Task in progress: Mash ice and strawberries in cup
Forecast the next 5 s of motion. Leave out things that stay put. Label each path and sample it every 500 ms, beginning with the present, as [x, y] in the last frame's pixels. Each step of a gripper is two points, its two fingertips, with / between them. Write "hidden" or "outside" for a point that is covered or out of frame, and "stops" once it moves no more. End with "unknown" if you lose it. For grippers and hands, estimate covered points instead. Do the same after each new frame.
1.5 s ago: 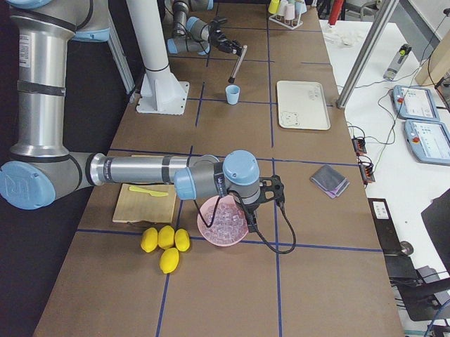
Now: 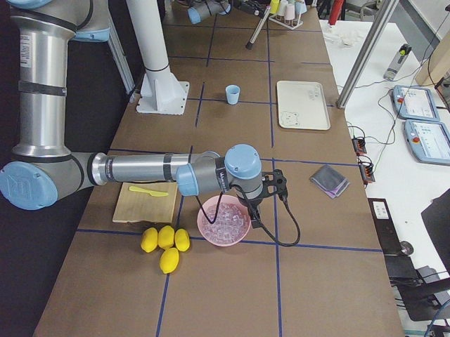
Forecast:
metal muddler with black tip: [258, 27] [263, 23] [267, 18] [258, 20] [249, 21] [243, 22] [245, 24] [246, 26] [247, 27] stops
robot's left gripper: [268, 16]/[265, 16] [280, 12]/[278, 14] [278, 13]/[277, 15] [261, 21]/[261, 23] [252, 23]/[252, 25] [251, 23]/[251, 25] [254, 26]/[254, 29] stops

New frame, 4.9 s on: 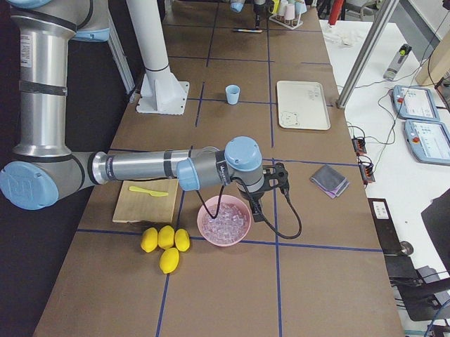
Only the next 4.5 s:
robot's left gripper: [256, 26]/[256, 30] [257, 23]/[256, 30] [261, 16]/[260, 23] [262, 4]/[260, 11] outside/[257, 3] outside stops
robot's right gripper: [254, 192]/[259, 216] [254, 192]/[259, 216] [254, 193]/[259, 217] [252, 198]/[256, 223] [251, 202]/[254, 227] stops

